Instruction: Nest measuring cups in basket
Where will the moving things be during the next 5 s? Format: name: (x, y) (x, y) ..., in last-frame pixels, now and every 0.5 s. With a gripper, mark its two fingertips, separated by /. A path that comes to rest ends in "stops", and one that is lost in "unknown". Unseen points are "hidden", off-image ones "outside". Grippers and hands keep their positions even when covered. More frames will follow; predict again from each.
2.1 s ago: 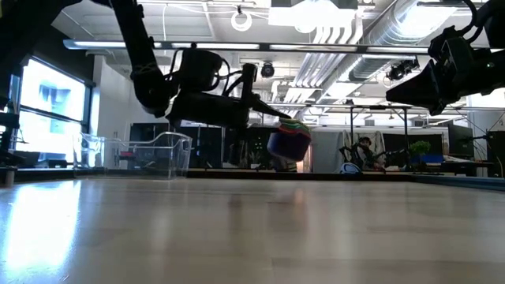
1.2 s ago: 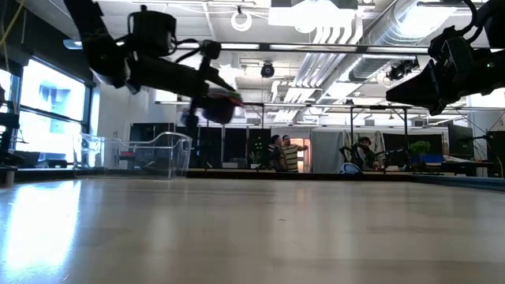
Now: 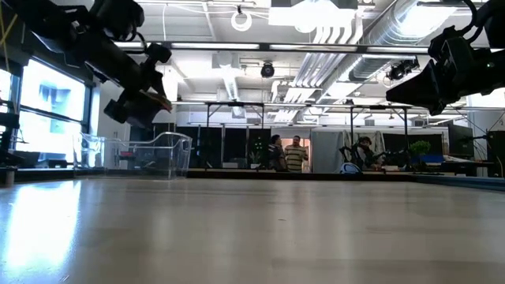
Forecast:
stack of colorful measuring cups: (148, 110) (144, 126) (140, 137) (135, 147) (133, 155) (137, 156) (140, 156) (142, 157) (141, 158) (128, 155) (127, 155)
robot's left gripper: (163, 102)/(166, 97) (163, 115)/(166, 111) (158, 131)/(160, 126) (158, 140)/(161, 135) (151, 142)/(154, 138) (153, 145)/(156, 141) (157, 148)/(160, 142) (157, 151)/(160, 145) (157, 152)/(160, 146) (153, 155)/(157, 149) (153, 151)/(156, 145)

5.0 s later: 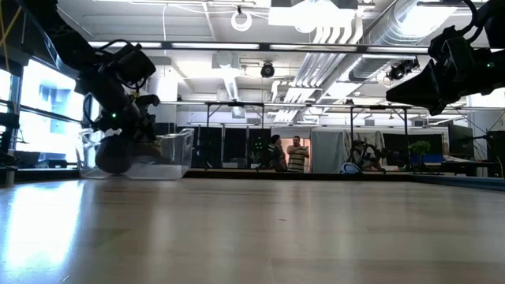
stack of colorful measuring cups: (127, 155) (131, 150) (134, 144) (136, 147) (133, 122) (136, 103) (142, 116) (148, 130) (149, 141) (143, 149) (136, 156)
robot's left gripper: (153, 151)/(156, 145) (157, 143)/(159, 137) (159, 138)/(162, 132) (162, 141)/(165, 135) (158, 120)/(161, 114) (160, 99)/(163, 93) (169, 113)/(173, 107) (176, 127)/(179, 121) (174, 135)/(176, 129) (168, 145)/(171, 139) (157, 151)/(161, 145)

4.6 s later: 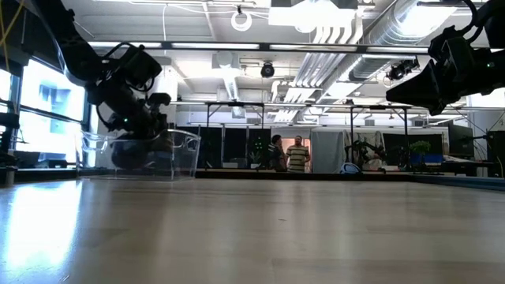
stack of colorful measuring cups: (141, 151) (134, 158) (135, 159) (141, 158) (141, 160) (143, 162) (152, 162) (161, 162) stops
robot's left gripper: (166, 146)/(169, 140) (156, 151)/(160, 145) (162, 158)/(165, 152) (166, 152)/(169, 145) (163, 157)/(169, 148) (168, 160)/(173, 149) (177, 159)/(181, 148) (185, 158)/(187, 148) (189, 148)/(191, 138) (185, 130)/(188, 119) (193, 70)/(194, 54)

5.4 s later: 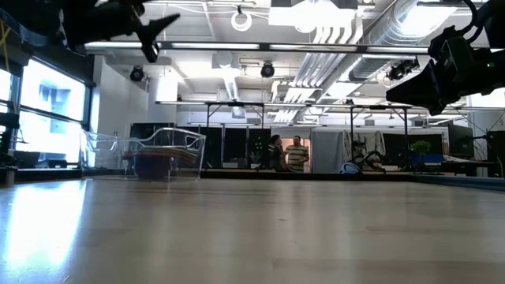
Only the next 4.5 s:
robot's left gripper: (183, 18)/outside (147, 17)/outside (133, 26)/(116, 5) (144, 91)/(138, 77) stops

